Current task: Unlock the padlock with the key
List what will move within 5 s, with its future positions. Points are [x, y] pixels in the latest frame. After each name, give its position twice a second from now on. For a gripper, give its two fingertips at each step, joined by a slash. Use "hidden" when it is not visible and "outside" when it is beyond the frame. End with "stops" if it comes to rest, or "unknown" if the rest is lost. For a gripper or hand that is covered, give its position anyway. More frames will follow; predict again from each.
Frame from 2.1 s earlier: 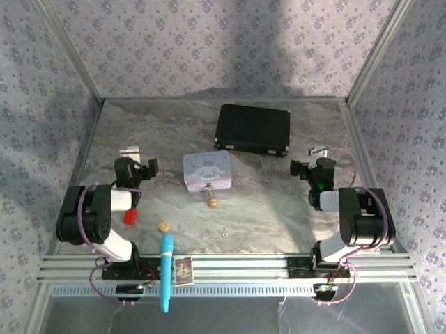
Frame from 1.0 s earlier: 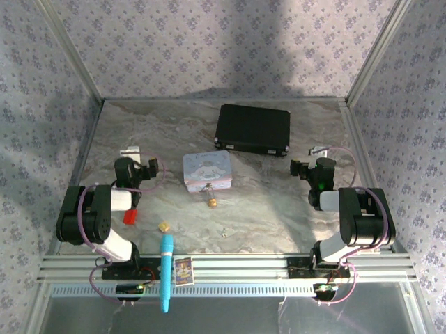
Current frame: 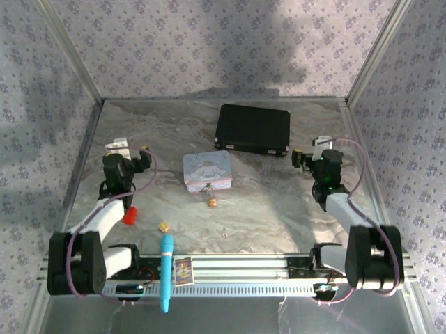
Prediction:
robot's left gripper: [117, 153]/[142, 148] [139, 166]/[156, 153] [183, 196]/[203, 190] [187, 203]/[208, 197] [185, 206]/[206, 199] stops
robot's right gripper: [298, 150]/[323, 151] [279, 166]/[299, 168] [246, 209]/[266, 207] [222, 222]/[238, 219] [218, 231]/[228, 228] [222, 233]/[229, 231] [223, 234]/[230, 232] [225, 234]/[230, 233] [229, 237]/[229, 236] [234, 235]/[239, 234] [231, 236]/[240, 234]

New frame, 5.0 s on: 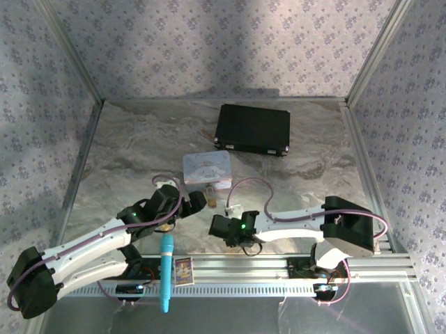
robot's left gripper: [184, 208]/[203, 199] [184, 208]/[204, 200] [187, 207]/[206, 198] [195, 204]/[208, 192] [211, 202]/[220, 191] [224, 202]/[229, 196] [225, 201]/[227, 199] [228, 201]/[229, 200] [227, 197]/[227, 197] [216, 181]/[216, 181] [210, 175]/[210, 175]
robot's right gripper: [231, 236]/[240, 234] [235, 238]/[239, 237] [244, 235]/[244, 235] [249, 223]/[249, 223] [233, 218]/[233, 217] [229, 213]/[229, 213] [231, 211]/[232, 211] [231, 211]/[231, 211] [223, 213]/[237, 204] [215, 190]/[223, 189] [210, 184]/[212, 184]

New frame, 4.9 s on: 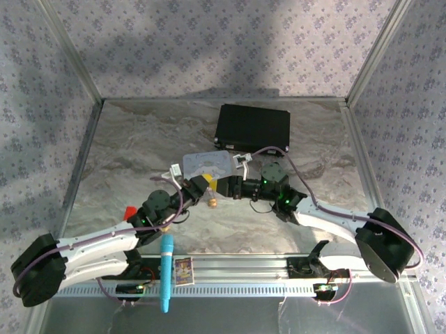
small silver key: [208, 185] [207, 184] [210, 184] [218, 185] [229, 193] [233, 197] [233, 198] [232, 200] [232, 200] [233, 202] [228, 204]
robot's left gripper: [210, 177]/[210, 177] [207, 175]/[207, 175] [207, 178]/[207, 178] [195, 181]/[209, 171] [200, 194]/[216, 191] [206, 197]/[220, 195] [210, 199]/[216, 198] [214, 197]/[217, 197] [217, 196]/[221, 195] [219, 196]/[221, 195] [211, 199]/[213, 198]
robot's right gripper: [211, 184]/[214, 184] [210, 183]/[210, 183] [213, 184]/[213, 184] [223, 187]/[224, 187] [236, 196]/[236, 196] [238, 200]/[238, 200] [238, 202]/[238, 202] [237, 203]/[238, 203] [237, 203]/[237, 203] [239, 204]/[239, 204] [230, 208]/[230, 208]

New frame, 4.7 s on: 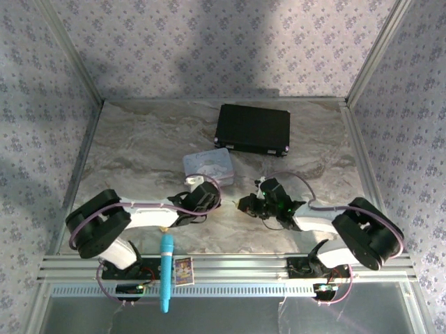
small silver key: [233, 202] [225, 204] [221, 205] [219, 204] [216, 202] [215, 201] [215, 200] [215, 197] [218, 199] [222, 203] [222, 206]
robot's right gripper: [238, 205]/[238, 205] [227, 209]/[227, 209] [225, 207]/[225, 207] [223, 207]/[223, 207] [220, 205]/[220, 206] [218, 203]/[218, 203] [220, 202]/[220, 202] [218, 199]/[218, 199] [221, 200]/[221, 200] [227, 197]/[232, 201] [230, 210]/[240, 205]

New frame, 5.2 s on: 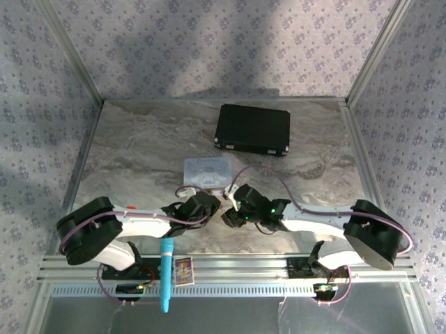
small silver key: [222, 207] [219, 208] [221, 207] [222, 209] [217, 214] [213, 216] hidden hidden hidden hidden hidden
robot's left gripper: [217, 203]/[218, 202] [217, 203]/[218, 202] [217, 203]/[218, 201] [217, 204]/[218, 203] [212, 208]/[213, 207] [210, 208]/[211, 207] [199, 207]/[201, 207] [200, 207]/[204, 207] [201, 211]/[210, 212] [203, 212]/[208, 212] [197, 211]/[204, 213]
robot's right gripper: [225, 214]/[233, 207] [222, 211]/[224, 209] [222, 210]/[223, 209] [224, 209]/[231, 205] [227, 178]/[241, 177] [219, 175]/[231, 175] stops

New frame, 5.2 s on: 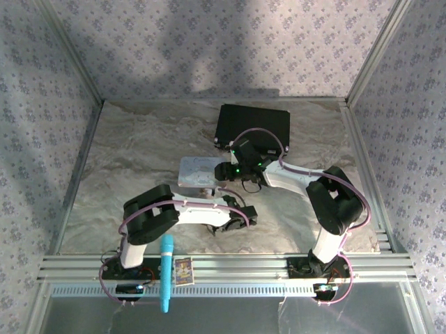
brass padlock: hidden hidden [199, 207] [199, 207] hidden hidden hidden [211, 207] stops
small silver key: hidden hidden [194, 215] [194, 215] hidden hidden hidden [210, 216] [209, 216] [208, 215] [207, 213]
robot's left gripper: [200, 211]/[209, 214] [184, 199]/[212, 200] [165, 193]/[188, 185] [163, 188]/[184, 177] [163, 189]/[183, 178] [163, 191]/[183, 180] [162, 191]/[183, 180] [171, 179]/[196, 182] [191, 178]/[202, 196] [196, 181]/[201, 194] [197, 180]/[202, 191]
robot's right gripper: [219, 174]/[230, 173] [215, 165]/[237, 164] [216, 175]/[238, 172] [201, 203]/[218, 199] [194, 208]/[208, 205] [197, 209]/[206, 207] [203, 210]/[206, 209] [212, 209]/[214, 209] stops

